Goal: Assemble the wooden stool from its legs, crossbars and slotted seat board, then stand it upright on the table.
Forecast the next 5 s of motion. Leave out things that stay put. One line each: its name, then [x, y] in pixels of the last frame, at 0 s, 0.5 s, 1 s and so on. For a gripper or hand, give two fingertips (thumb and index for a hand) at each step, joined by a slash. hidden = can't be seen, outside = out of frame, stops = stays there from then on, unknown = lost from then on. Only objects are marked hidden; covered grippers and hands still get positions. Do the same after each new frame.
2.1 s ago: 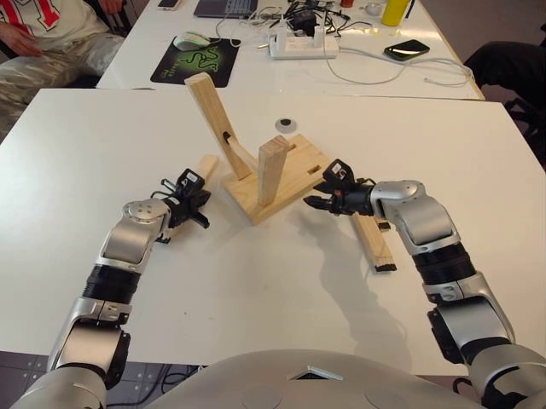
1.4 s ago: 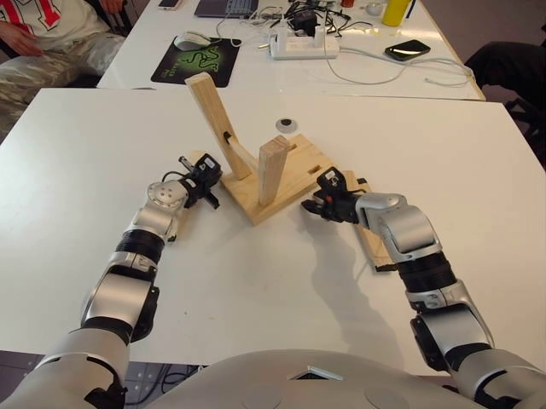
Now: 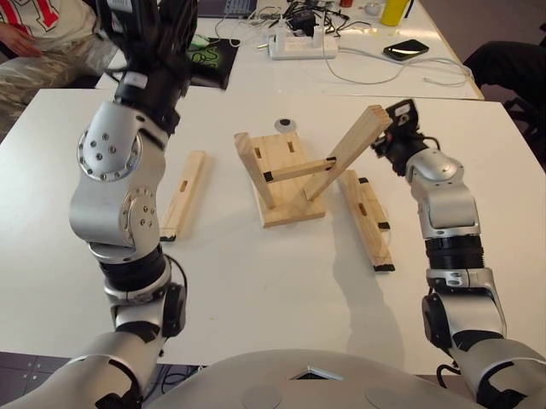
left gripper: [182, 0]/[193, 0] [258, 4]/[267, 4] [249, 10]/[256, 11] [244, 39]/[251, 41] [246, 20]/[254, 20] [248, 0]/[257, 0] [231, 17]/[238, 17] [213, 33]/[220, 35] [200, 46]/[206, 48] [175, 111]/[179, 112] [165, 124]/[170, 123]
right gripper: [365, 126]/[376, 118] [374, 70]/[397, 69] [368, 76]/[393, 75] [365, 83]/[391, 80] [363, 86]/[389, 83] [362, 90]/[386, 87] [347, 77]/[370, 71] [332, 63]/[354, 54] [375, 18]/[399, 15] [387, 96]/[401, 93] [385, 122]/[398, 118]

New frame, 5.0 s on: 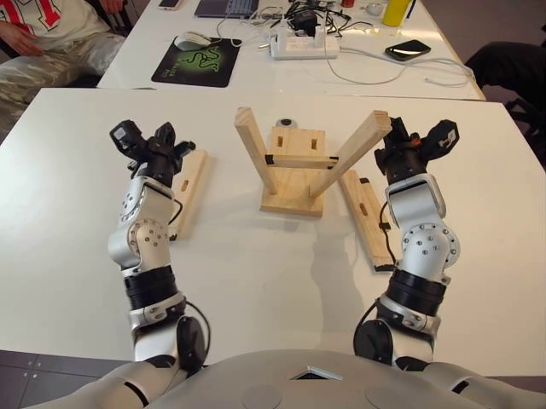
wooden seat board with two legs and crossbar: [299, 164] [299, 164] [299, 164] [288, 167] [290, 168] [291, 169] [279, 175] stops
left gripper: [165, 124]/[170, 123] [165, 91]/[170, 90] [179, 102]/[183, 101] [218, 107]/[224, 107] [218, 99]/[224, 99] [218, 90]/[224, 91] [203, 132]/[209, 132] [156, 112]/[162, 112] [144, 96]/[149, 95] [138, 85]/[143, 84] [135, 85]/[140, 85]
right gripper: [385, 122]/[398, 118] [409, 107]/[414, 103] [431, 94]/[437, 89] [386, 73]/[392, 70] [384, 90]/[390, 87] [381, 107]/[388, 103] [353, 114]/[359, 110] outside outside [285, 67]/[289, 62] outside

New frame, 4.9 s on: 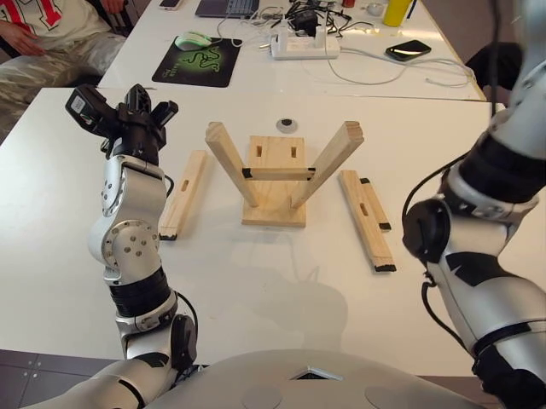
left gripper: [135, 86]/[140, 85] [136, 83]/[141, 82] [168, 67]/[174, 67] [200, 51]/[207, 52] [233, 36]/[240, 38] [196, 70]/[202, 71] [159, 105]/[165, 104] [135, 141]/[141, 140] [134, 164]/[139, 163] stops
right gripper: outside [299, 78]/[304, 72] [331, 52]/[337, 48] [363, 26]/[370, 24] [395, 0]/[404, 0] [383, 41]/[389, 40] [372, 83]/[375, 79] [375, 141]/[377, 137] [389, 199]/[393, 193] [383, 217]/[392, 205] [378, 225]/[389, 212]
hand on the left: [36, 38]/[44, 53] [33, 43]/[41, 57] [35, 41]/[42, 55] [36, 39]/[44, 54] [38, 38]/[45, 52] [47, 39]/[51, 54] [56, 40]/[58, 56] [59, 37]/[57, 52] [61, 33]/[56, 45] [69, 34]/[63, 46] [67, 33]/[62, 45]
hand on the right: [104, 9]/[112, 13] [101, 12]/[109, 18] [102, 11]/[111, 16] [104, 9]/[112, 14] [106, 8]/[113, 12] [104, 12]/[111, 17] [101, 16]/[108, 22] [99, 12]/[106, 18] [93, 5]/[100, 11] [84, 8]/[89, 16] [82, 8]/[88, 14]

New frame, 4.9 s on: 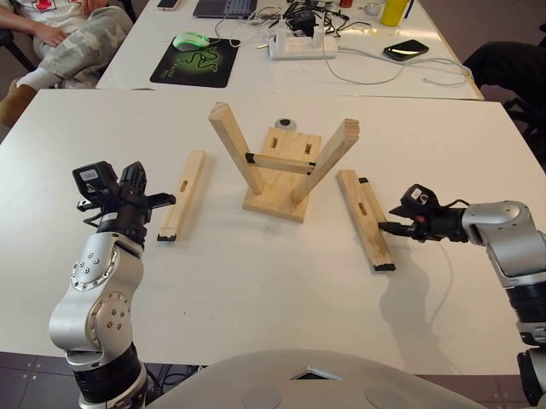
short wooden crossbar with black ends: [374, 204] [375, 200] [377, 195] [390, 124] [400, 67] hidden [276, 0] [261, 2] [244, 11] [239, 6] [218, 0]
left gripper: [135, 164]/[140, 162] [136, 158]/[142, 158] [136, 155]/[142, 154] [134, 148]/[140, 147] [142, 114]/[149, 112] [190, 0]/[208, 0] [216, 0]/[237, 0] [140, 0]/[172, 0] [142, 0]/[171, 0] [135, 0]/[156, 0] [113, 0]/[127, 0]
right gripper: [378, 225]/[389, 212] [376, 227]/[387, 211] [381, 216]/[393, 202] [391, 154]/[404, 142] [391, 83]/[405, 75] [343, 3]/[360, 0] [281, 18]/[298, 1] [277, 38]/[293, 6] [267, 53]/[278, 17] [268, 52]/[282, 11] [278, 32]/[299, 0]

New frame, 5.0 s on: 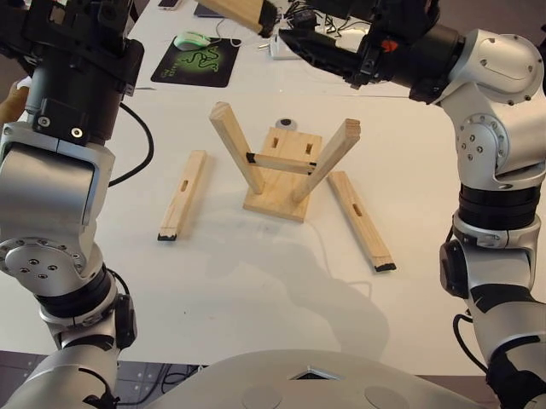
short wooden crossbar with black ends: [218, 0] [152, 91] [157, 169] [163, 168] [169, 168] stops
left gripper: [113, 0]/[127, 0] [109, 43]/[120, 49] [139, 147]/[150, 147] [145, 147]/[156, 147] [151, 148]/[161, 146] [154, 153]/[163, 150] [152, 154]/[161, 150] [148, 158]/[166, 157] [124, 128]/[152, 130] [133, 96]/[144, 96] [143, 78]/[150, 78]
right gripper: [278, 32]/[299, 0] [456, 67]/[470, 66] [404, 124]/[411, 126] [393, 129]/[402, 131] [383, 133]/[392, 136] [381, 133]/[390, 136] [381, 132]/[391, 136] [381, 132]/[392, 136] [383, 133]/[392, 136] [380, 133]/[390, 136] [378, 132]/[388, 135]

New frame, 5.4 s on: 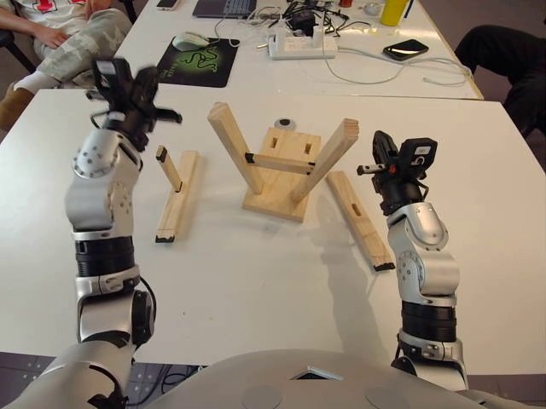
wooden seat board with two legs and crossbar: [284, 166] [284, 166] [284, 166] [264, 170] [249, 180] [243, 185] [244, 185] [245, 185] [248, 192] stops
slotted wooden leg: [362, 221] [362, 221] [362, 221] [362, 221] [370, 231] [374, 237] stops
left gripper: [149, 67]/[156, 67] [158, 82]/[164, 82] [117, 0]/[127, 0] [81, 0]/[95, 0] [51, 0]/[67, 0] [44, 0]/[59, 0] [45, 0]/[60, 0] [44, 0]/[59, 0] [40, 0]/[55, 0] [87, 86]/[96, 88] [135, 173]/[139, 176]
right gripper: [377, 130]/[387, 135] [376, 126]/[387, 129] [363, 113]/[374, 114] [304, 173]/[309, 167] [302, 167]/[306, 161] [307, 167]/[310, 163] [304, 191]/[308, 187] [307, 170]/[311, 166] [301, 200]/[305, 195] [336, 158]/[340, 153] [373, 101]/[379, 98]

